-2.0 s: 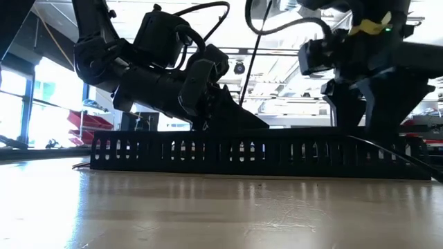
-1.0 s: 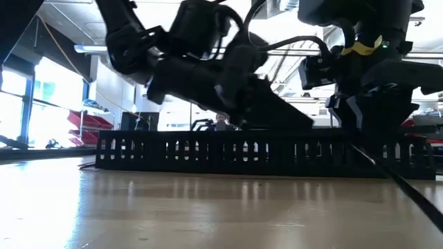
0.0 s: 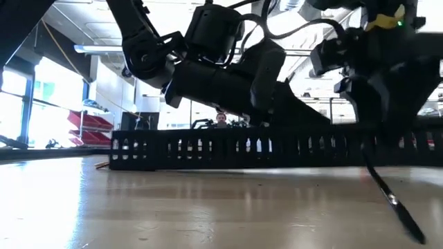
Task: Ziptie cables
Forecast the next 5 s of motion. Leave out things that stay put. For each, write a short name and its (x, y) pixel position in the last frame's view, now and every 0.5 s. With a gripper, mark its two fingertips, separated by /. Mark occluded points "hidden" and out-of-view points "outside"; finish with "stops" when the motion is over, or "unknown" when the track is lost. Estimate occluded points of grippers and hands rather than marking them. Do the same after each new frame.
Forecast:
black slotted cable duct: (282, 148) (275, 150) (268, 151) (260, 153) (253, 153) (251, 153) (225, 152) (228, 151) (226, 151) (210, 150) (212, 151)
black zip tie: (286, 84) (275, 88) (264, 92) (253, 97) (247, 103) (243, 104) (223, 111) (223, 111) (224, 118) (207, 119) (207, 118)
black zip tie: (382, 185) (383, 184) (384, 182) (386, 180) (390, 176) (389, 174) (286, 171) (290, 168) (278, 165) (267, 160) (271, 160)
bundle of cables: (289, 158) (284, 160) (278, 162) (273, 164) (268, 165) (265, 165) (248, 163) (248, 162) (245, 161) (239, 160) (240, 160)
robot's left gripper: (318, 155)/(318, 155) (313, 162)/(313, 162) (311, 163)/(311, 163) (299, 112)/(299, 112) (199, 80)/(199, 80) (154, 156)/(154, 156) (135, 136)/(135, 136) (144, 107)/(144, 107) (138, 146)/(138, 146) (135, 126)/(135, 126) (136, 86)/(136, 86)
robot's right gripper: (393, 142)/(372, 140) (372, 134)/(346, 130) (335, 125)/(336, 127) (343, 148)/(343, 148) (337, 142)/(337, 142) (328, 142)/(328, 142) (296, 141)/(296, 141) (283, 104)/(283, 104) (294, 149)/(294, 149) (275, 144)/(275, 144) (272, 95)/(273, 95)

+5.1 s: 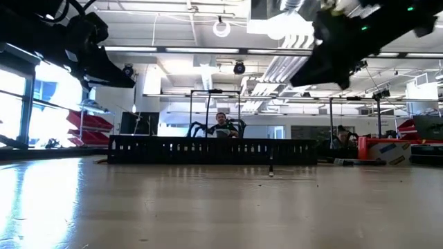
robot's left gripper: (135, 84)/(135, 84) (135, 89)/(135, 89) (129, 106)/(129, 106) (117, 80)/(117, 80) (114, 69)/(114, 69) (114, 69)/(114, 69) (109, 50)/(109, 50) (112, 54)/(112, 54) (112, 57)/(112, 57) (110, 55)/(110, 55) (91, 41)/(91, 41)
robot's right gripper: (286, 85)/(286, 86) (333, 75)/(333, 77) (336, 72)/(336, 74) (337, 72)/(336, 73) (339, 65)/(338, 66) (341, 81)/(340, 82) (364, 32)/(363, 33) (367, 39)/(365, 40) (356, 54)/(355, 55) stops

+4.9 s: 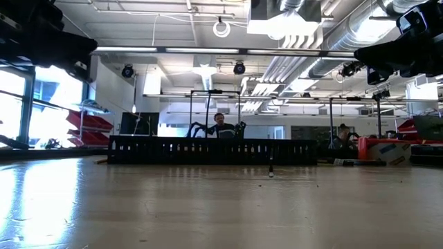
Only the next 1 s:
robot's left gripper: (97, 45)/(97, 45) (86, 39)/(86, 39) (86, 39)/(86, 39)

